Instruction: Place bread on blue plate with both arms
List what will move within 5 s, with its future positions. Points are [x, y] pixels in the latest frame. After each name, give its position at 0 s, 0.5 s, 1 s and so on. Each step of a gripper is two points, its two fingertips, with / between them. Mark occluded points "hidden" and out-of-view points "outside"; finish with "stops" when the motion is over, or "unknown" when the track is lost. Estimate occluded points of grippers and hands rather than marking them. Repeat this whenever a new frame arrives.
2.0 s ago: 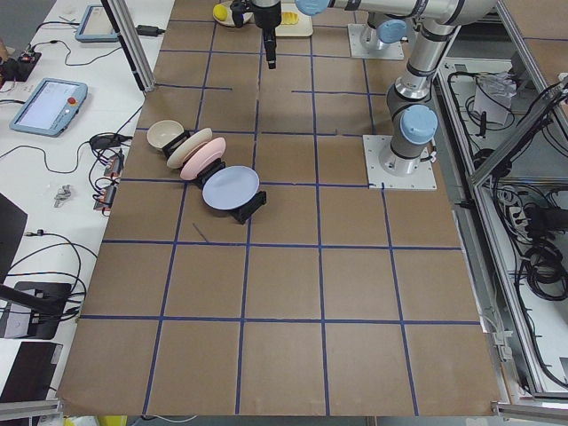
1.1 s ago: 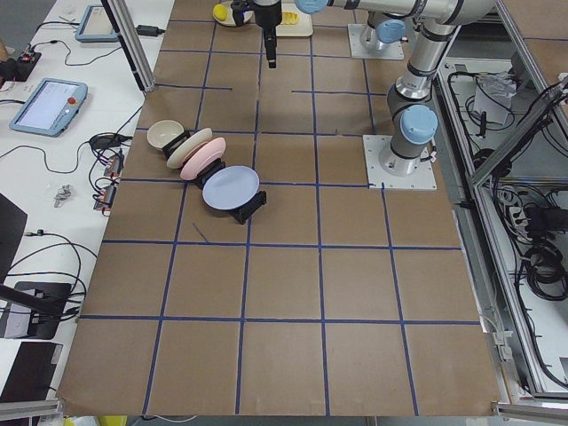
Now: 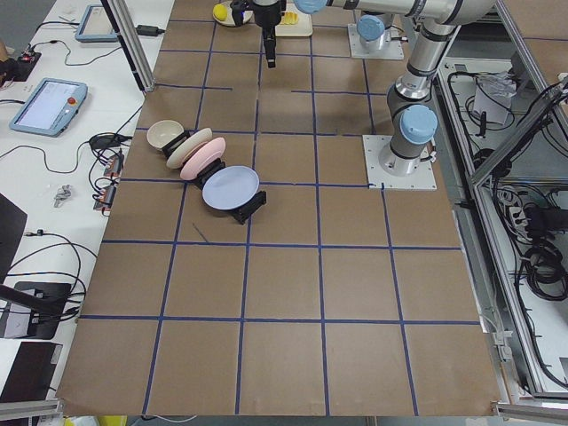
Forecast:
robot's left gripper: [272, 68]/[272, 50] [272, 68]/[272, 50] [272, 68]/[272, 50] [267, 93]/[267, 73] [257, 144]/[260, 120] [233, 195]/[239, 169] [219, 217]/[226, 192] [218, 219]/[224, 196] [223, 217]/[227, 201] [225, 211]/[226, 207] [225, 205]/[225, 204]
robot's right gripper: [283, 17]/[281, 5] [283, 24]/[282, 14] [286, 27]/[285, 19] [285, 19]/[284, 17] outside outside outside outside outside stops

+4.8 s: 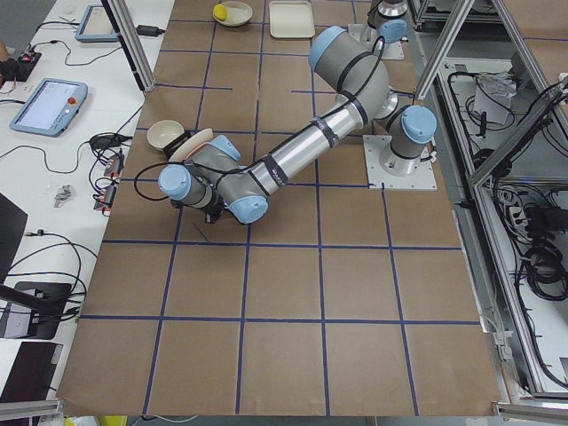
blue plate: hidden hidden hidden [264, 120] [272, 91] [262, 80] [259, 85] [257, 91] stops
yellow bread: hidden hidden hidden hidden hidden hidden hidden hidden hidden [241, 60] [247, 72]
robot's left gripper: [225, 208]/[225, 207] [227, 199]/[228, 197] [242, 178]/[242, 177] [263, 139]/[263, 137] [266, 107]/[266, 106] [255, 96]/[255, 95] [250, 95]/[250, 94] [240, 104]/[244, 89] [242, 106]/[245, 86] [259, 82]/[261, 64] [267, 68]/[269, 50]
robot's right gripper: outside outside outside outside outside outside outside outside [249, 15]/[248, 13] [243, 59]/[243, 58] [248, 82]/[247, 80]

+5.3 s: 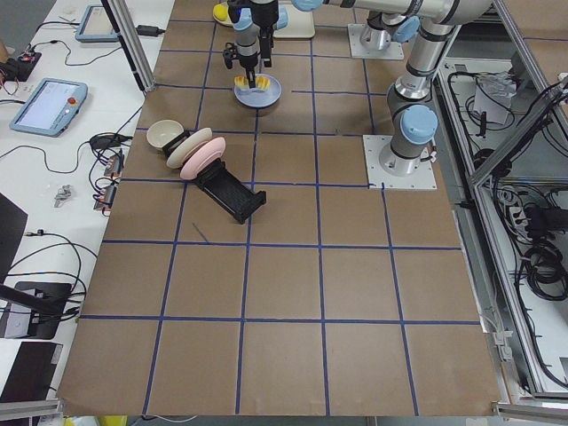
robot's right gripper: [253, 88]/[253, 86] [254, 90]/[253, 88] [254, 93]/[253, 82] [239, 71]/[238, 57] [210, 28]/[213, 15] [209, 18]/[213, 5] outside outside outside stops

